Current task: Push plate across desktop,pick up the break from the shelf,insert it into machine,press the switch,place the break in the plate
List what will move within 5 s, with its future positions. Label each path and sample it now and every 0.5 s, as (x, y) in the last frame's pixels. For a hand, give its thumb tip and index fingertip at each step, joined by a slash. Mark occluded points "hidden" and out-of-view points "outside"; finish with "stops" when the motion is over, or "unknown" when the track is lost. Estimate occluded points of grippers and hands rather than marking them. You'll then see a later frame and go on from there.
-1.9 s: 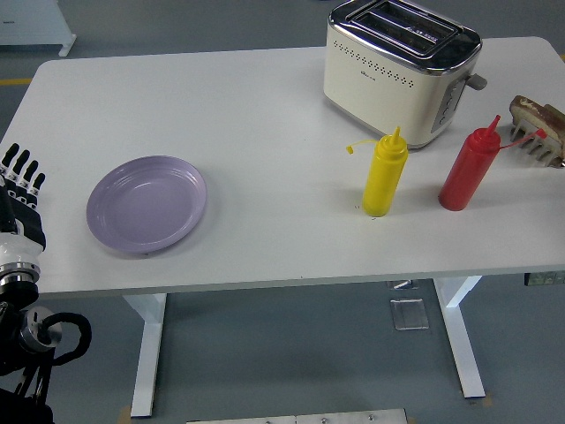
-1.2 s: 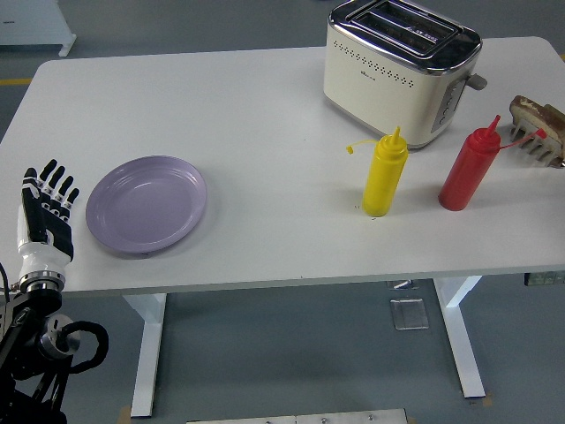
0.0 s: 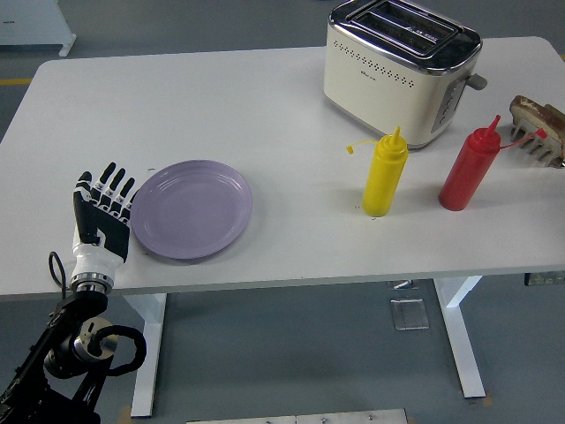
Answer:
purple plate: (191, 209) (235, 219) (262, 229) (266, 230) stops
left hand: (87, 173)/(113, 163) (133, 171)/(161, 163) (156, 164)/(185, 155) (114, 142)/(144, 130) (21, 129)/(54, 111) (0, 138)/(26, 108) (0, 140)/(26, 107) (0, 132)/(29, 108) (0, 128)/(33, 108) stops
right hand: outside outside outside outside outside (549, 84)/(563, 58) (524, 99)/(539, 65) (521, 113)/(534, 82) (524, 119)/(538, 88) (527, 121)/(541, 97) (533, 107)/(551, 86)

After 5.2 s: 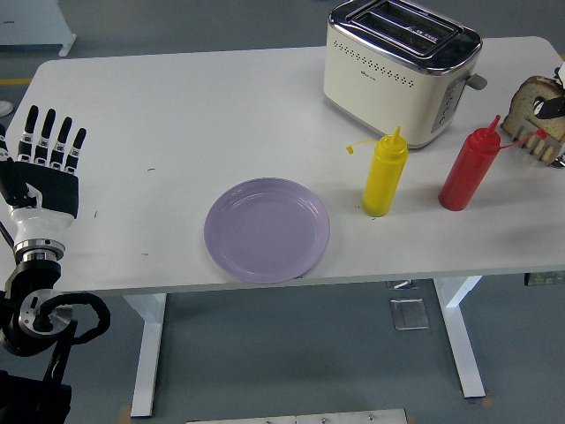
slice of bread: (539, 117) (542, 68) (533, 18) (468, 2) (421, 6) (412, 11) (412, 19) (395, 24) (400, 31) stops
left hand: (1, 125)/(34, 107) (0, 129)/(31, 107) (0, 140)/(23, 107) (0, 147)/(20, 108) (0, 148)/(21, 110) (0, 148)/(22, 110) (0, 148)/(22, 110) (0, 148)/(23, 111) (0, 148)/(21, 110) stops
right hand: (536, 101)/(556, 79) (556, 49)/(563, 29) outside outside outside outside (418, 1)/(428, 0) (403, 3)/(414, 0) outside outside (519, 33)/(511, 25)

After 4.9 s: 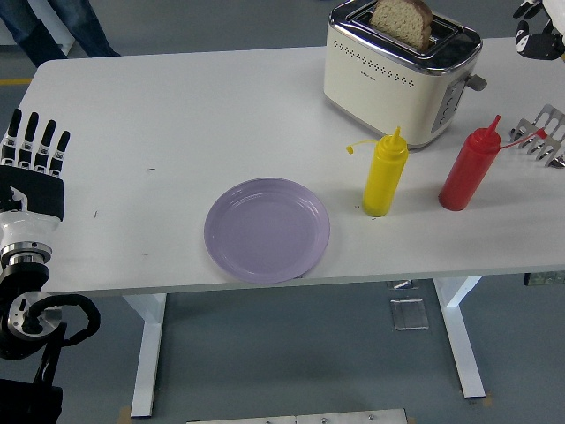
slice of bread: (401, 32) (401, 32) (401, 32) (401, 34) (398, 41) (397, 49) (398, 47) (399, 34) stops
gray toaster lever: (476, 83) (476, 83) (476, 83) (474, 86) (470, 95) (465, 103) (467, 101) (473, 86) stops
right hand: (523, 23)/(515, 16) (502, 71)/(497, 64) (489, 85)/(482, 79) (482, 92)/(475, 86) (477, 102)/(470, 95) (468, 110)/(462, 103) (467, 106)/(461, 100) (479, 87)/(471, 85) (514, 31)/(508, 26) outside outside

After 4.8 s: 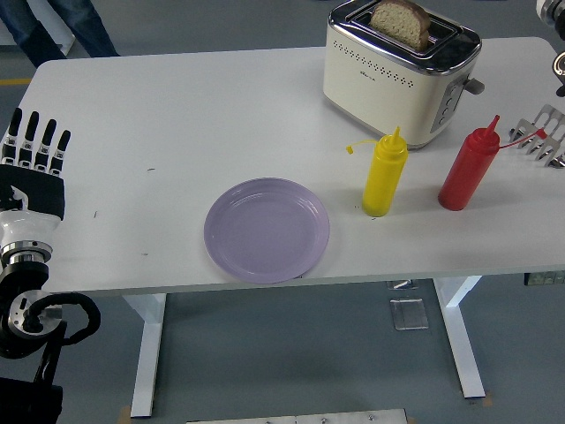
slice of bread: (399, 34) (399, 34) (399, 34) (399, 34) (396, 35) (395, 36) (395, 33) (401, 15) hidden (294, 24) (260, 132)
right hand: outside (397, 7)/(401, 0) (391, 20)/(398, 4) (387, 27)/(397, 8) (379, 26)/(392, 9) (381, 22)/(392, 10) (388, 14)/(396, 7) (388, 6)/(396, 1) outside outside (227, 126)/(221, 116)

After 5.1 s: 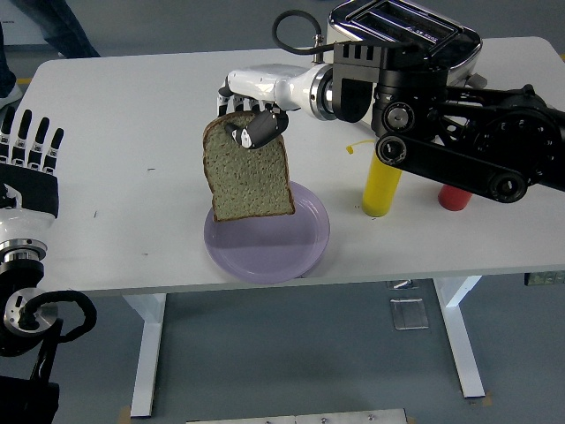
slice of bread: (248, 168) (258, 220) (269, 214) (270, 218) (266, 221) stops
left hand: (0, 152)/(11, 108) (0, 150)/(13, 107) (0, 148)/(18, 108) (0, 148)/(19, 110) (0, 148)/(17, 108) (0, 148)/(16, 107) (0, 152)/(13, 107) (0, 171)/(6, 113) (0, 187)/(1, 120) (0, 197)/(0, 127) (0, 196)/(0, 127)
right hand: (227, 126)/(221, 116) (238, 183)/(232, 173) (255, 176)/(252, 168) (256, 182)/(252, 172) (248, 180)/(249, 166) (231, 122)/(236, 105) (215, 22)/(222, 4) outside outside outside outside

